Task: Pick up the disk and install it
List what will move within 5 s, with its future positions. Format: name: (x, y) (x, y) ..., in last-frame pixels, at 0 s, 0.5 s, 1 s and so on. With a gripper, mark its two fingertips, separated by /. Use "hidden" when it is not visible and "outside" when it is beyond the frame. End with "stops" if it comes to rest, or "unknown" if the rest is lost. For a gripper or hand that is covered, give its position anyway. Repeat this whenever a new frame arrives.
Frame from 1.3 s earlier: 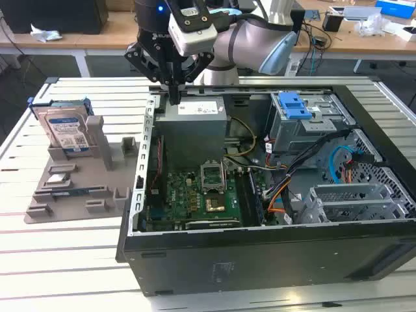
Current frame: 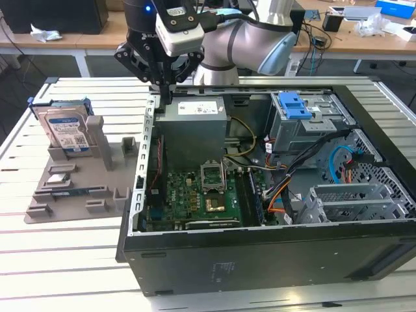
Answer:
black two-finger gripper: (164, 104)/(169, 103) (160, 104)/(165, 103) (156, 104)/(160, 104) (151, 104)/(156, 104) (147, 105)/(152, 104) (142, 105)/(147, 104) (138, 105)/(142, 105) (132, 105)/(136, 105) (126, 105)/(131, 105) (121, 105)/(125, 105) (116, 105)/(121, 105)

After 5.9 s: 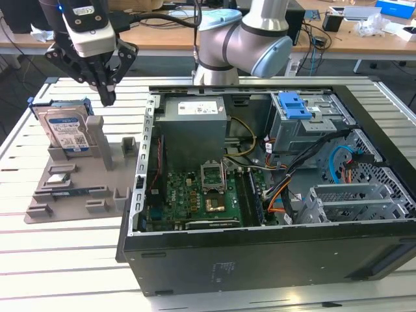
black two-finger gripper: (107, 105)/(111, 105) (103, 105)/(107, 105) (99, 106)/(103, 105) (95, 106)/(100, 105) (91, 106)/(96, 105) (87, 106)/(91, 105) (82, 106)/(87, 105) (78, 106)/(82, 105) (73, 106)/(78, 105) (69, 106)/(73, 105) (65, 106)/(69, 105)

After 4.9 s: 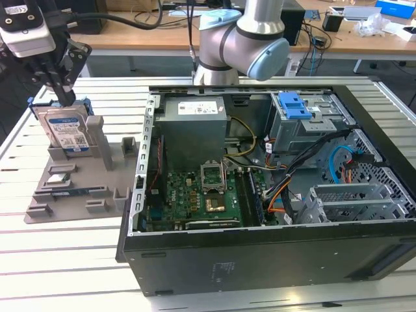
black two-finger gripper: (66, 106)/(70, 105) (61, 106)/(65, 105) (57, 106)/(61, 104) (53, 105)/(58, 104) (49, 105)/(54, 103) (42, 104)/(46, 103) (35, 103)/(40, 102) (30, 103)/(35, 101) (24, 103)/(29, 101) (18, 103)/(23, 101) (13, 103)/(18, 101)

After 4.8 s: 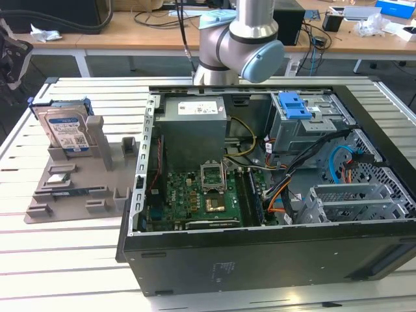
black two-finger gripper: (15, 103)/(20, 101) (11, 103)/(15, 101) (8, 103)/(12, 101) (6, 102)/(10, 101) (4, 101)/(8, 100) (1, 101)/(5, 100) (3, 100)/(7, 99) (7, 100)/(11, 98) (11, 99)/(16, 98) (16, 98)/(20, 97) (16, 98)/(20, 97)

